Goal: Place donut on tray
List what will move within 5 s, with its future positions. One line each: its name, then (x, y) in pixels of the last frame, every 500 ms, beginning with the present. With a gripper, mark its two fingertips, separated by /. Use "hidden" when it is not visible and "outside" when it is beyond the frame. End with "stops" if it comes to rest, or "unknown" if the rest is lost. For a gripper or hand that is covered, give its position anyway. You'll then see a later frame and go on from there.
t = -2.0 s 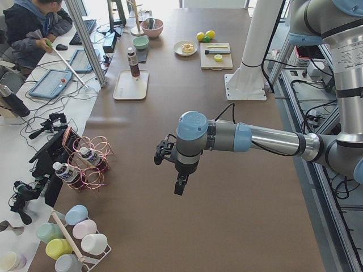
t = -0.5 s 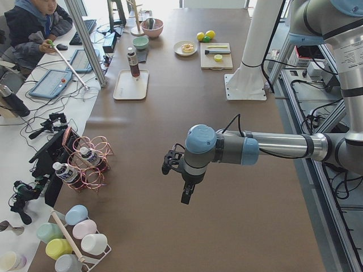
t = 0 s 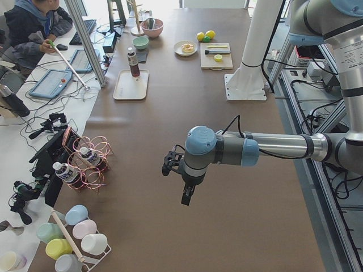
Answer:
glazed donut: (188, 48) (188, 48) (188, 48) (188, 48) (188, 48) (187, 48) (185, 49) (184, 49) (182, 49) (175, 51) (173, 52)
round white plate: (185, 48) (185, 48) (185, 48) (185, 48) (185, 48) (184, 48) (182, 48) (181, 48) (179, 48) (171, 50) (169, 51)
robot's left gripper: (186, 202)/(192, 182) (185, 201)/(192, 181) (184, 201)/(191, 181) (183, 201)/(190, 181) (183, 200)/(190, 181) (183, 200)/(190, 181) (183, 200)/(189, 181) (183, 200)/(189, 180) (182, 199)/(189, 180) (170, 178)/(177, 159) (156, 146)/(163, 130)
robot's right gripper: outside outside (187, 1)/outside (183, 13)/(183, 9) (181, 33)/(182, 29) (181, 41)/(181, 38) (181, 43)/(181, 41) (181, 42)/(181, 41) (177, 41)/(177, 41) (170, 43)/(170, 43) (171, 46)/(171, 46)

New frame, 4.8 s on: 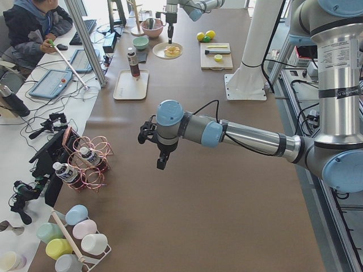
glazed donut: (172, 52) (175, 53) (178, 55) (180, 57) (180, 57) (180, 57) (180, 57) (180, 58) (180, 58) hidden (128, 84)
round white plate: (167, 50) (170, 52) (173, 54) (175, 56) (176, 56) (176, 56) (176, 56) (175, 57) (172, 60) (163, 65) (136, 77)
robot's left gripper: (161, 164)/(168, 147) (156, 124)/(161, 108) (166, 92)/(168, 78) (173, 82)/(174, 68) (175, 79)/(174, 67) (175, 74)/(174, 68) (175, 72)/(175, 67) (176, 70)/(176, 69) (174, 71)/(174, 70) (160, 77)/(160, 77) (135, 88)/(134, 87)
robot's right gripper: (169, 44)/(169, 44) (173, 49)/(173, 49) (175, 51)/(175, 51) (175, 51)/(175, 51) (175, 50)/(175, 50) (175, 50)/(175, 50) (176, 50)/(176, 50) (177, 50)/(177, 50) (173, 48)/(176, 45) (168, 43)/(172, 39) (165, 36)/(167, 32)

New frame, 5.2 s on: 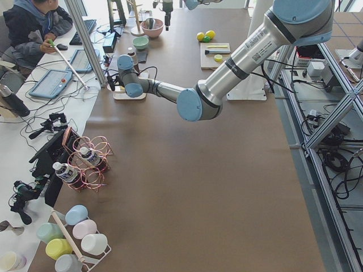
robot's left gripper: (129, 93)/(129, 92) (128, 96)/(128, 95) (133, 92)/(132, 92) (134, 92)/(134, 92) (136, 94)/(133, 87) (139, 97)/(136, 88) (138, 109)/(138, 97) (137, 142)/(145, 126) (139, 172)/(152, 155) (157, 193)/(168, 174) (163, 196)/(175, 177)
robot's right gripper: (166, 33)/(167, 28) (169, 26)/(170, 21) (170, 24)/(171, 19) (171, 23)/(172, 18) (171, 24)/(172, 18) (171, 23)/(171, 18) (170, 19)/(170, 13) (171, 9)/(170, 4) (177, 3)/outside (179, 1)/outside (180, 1)/outside

